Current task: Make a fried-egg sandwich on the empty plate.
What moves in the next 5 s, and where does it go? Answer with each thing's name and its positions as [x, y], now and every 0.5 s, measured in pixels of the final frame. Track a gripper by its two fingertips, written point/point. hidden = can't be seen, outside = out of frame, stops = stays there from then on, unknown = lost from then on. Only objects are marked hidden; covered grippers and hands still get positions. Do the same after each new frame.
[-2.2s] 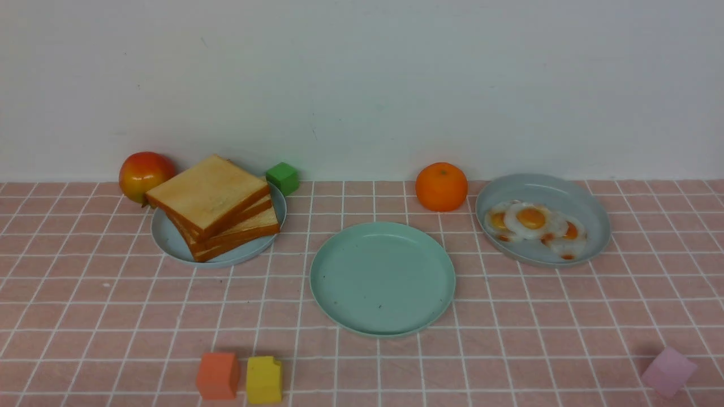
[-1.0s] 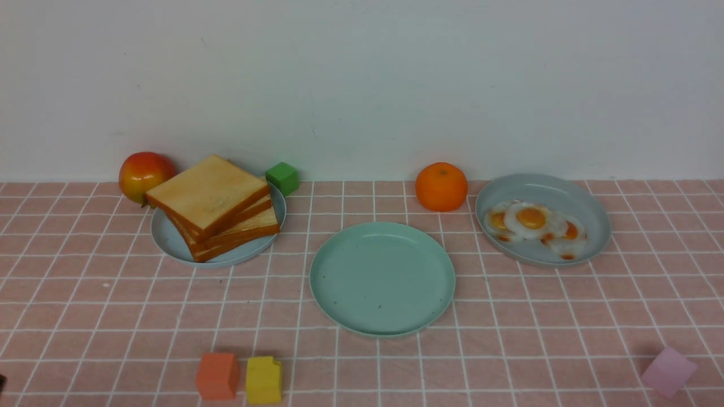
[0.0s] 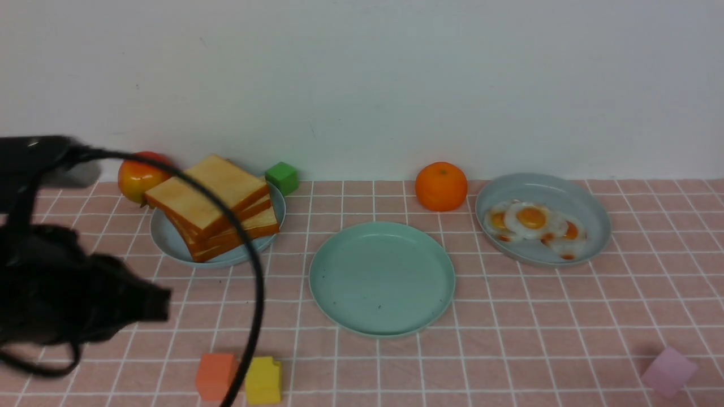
toast slice: [208, 194] [208, 194] [208, 194] [208, 194] [208, 194] [208, 194] [208, 194] [207, 194] [210, 192] [234, 180] [296, 223]
robot's left gripper: [152, 303]/[155, 303] [170, 298]/[170, 298] [242, 275]/[242, 275] [226, 196]/[226, 196] [207, 184]/[238, 195] [215, 190]/[246, 200] [226, 187]/[256, 199] [229, 195]/[253, 206] [239, 191]/[240, 192] [292, 170]/[294, 171] [424, 265]/[425, 266]

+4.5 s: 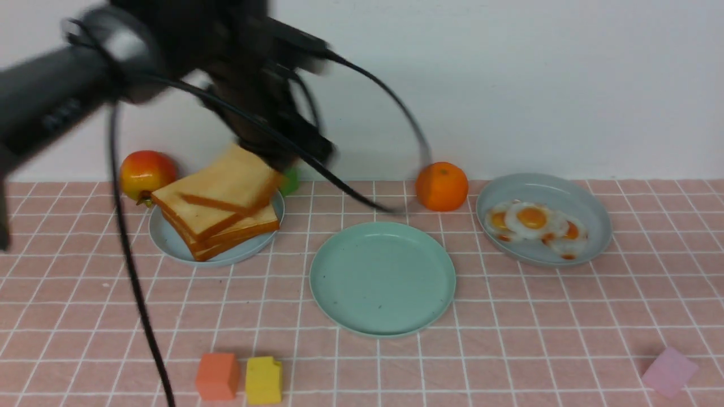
toast slice: [234, 180] [296, 223] [358, 266] [373, 277] stops
fried egg: [531, 219] [531, 219] [531, 219] [531, 219] [531, 219] [531, 219] [531, 219] [530, 216] [530, 209] [550, 186] [502, 176]
robot's left gripper: [292, 170]/[294, 171] [424, 265]/[425, 266] [412, 278]/[416, 282] [397, 243]/[431, 275] [310, 196]/[310, 196] outside [99, 320]/[99, 320] [136, 299]/[136, 299] [136, 298]/[136, 298] [134, 297]/[134, 297] [106, 313]/[106, 313]
robot's right gripper: outside outside outside outside [646, 271]/[671, 257] [601, 225]/[619, 212] [559, 251]/[575, 208] [544, 249]/[557, 210] [541, 237]/[549, 207] [557, 228]/[560, 220] [547, 167]/[551, 158]

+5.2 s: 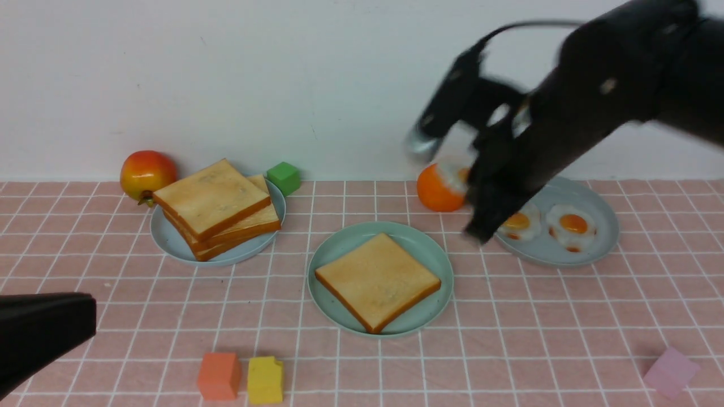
fried egg: [465, 176] hidden hidden hidden hidden hidden [380, 276] stops
robot's left gripper: [90, 315]/[90, 315] [85, 324]/[85, 324] [85, 324]/[85, 324] [89, 331]/[89, 331] [90, 345]/[91, 345] [210, 265]/[210, 265] [227, 225]/[227, 225] [212, 191]/[247, 209] [217, 207]/[249, 228] [226, 213]/[238, 221] [225, 181]/[231, 184]
robot's right gripper: [469, 206]/[473, 196] [373, 297]/[376, 286] [389, 292]/[392, 282] [379, 294]/[382, 277] [400, 287]/[419, 235] outside outside outside outside outside outside

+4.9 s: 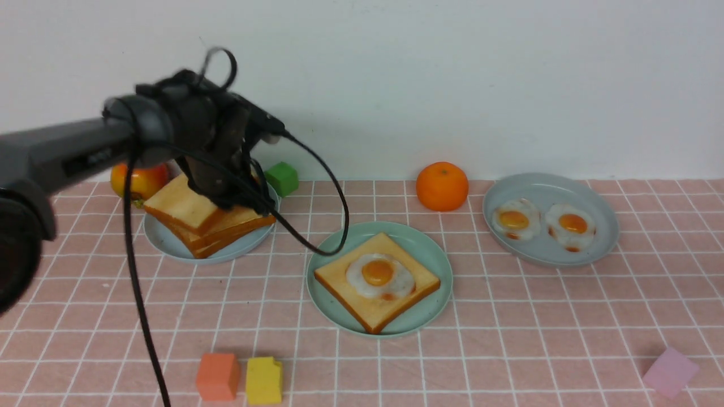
toast slice: [199, 199] [319, 213] [349, 240] [373, 262] stops
robot's left gripper: [224, 197]/[231, 202] [348, 209]/[354, 214] [401, 268]/[406, 274] [398, 273]/[403, 279] [392, 266]/[410, 288] [447, 173]/[458, 179] [239, 288]/[239, 288] [160, 369]/[160, 369] [161, 369]/[161, 369] [162, 369]/[162, 369] [167, 371]/[167, 371]

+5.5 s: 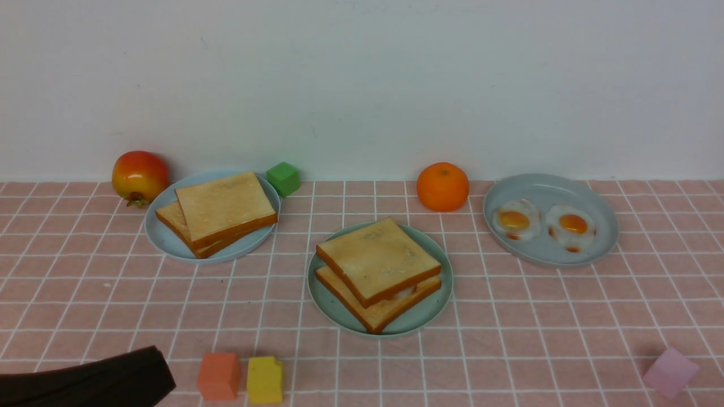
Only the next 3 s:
robot's left gripper: [167, 371]/[167, 371] outside outside stops

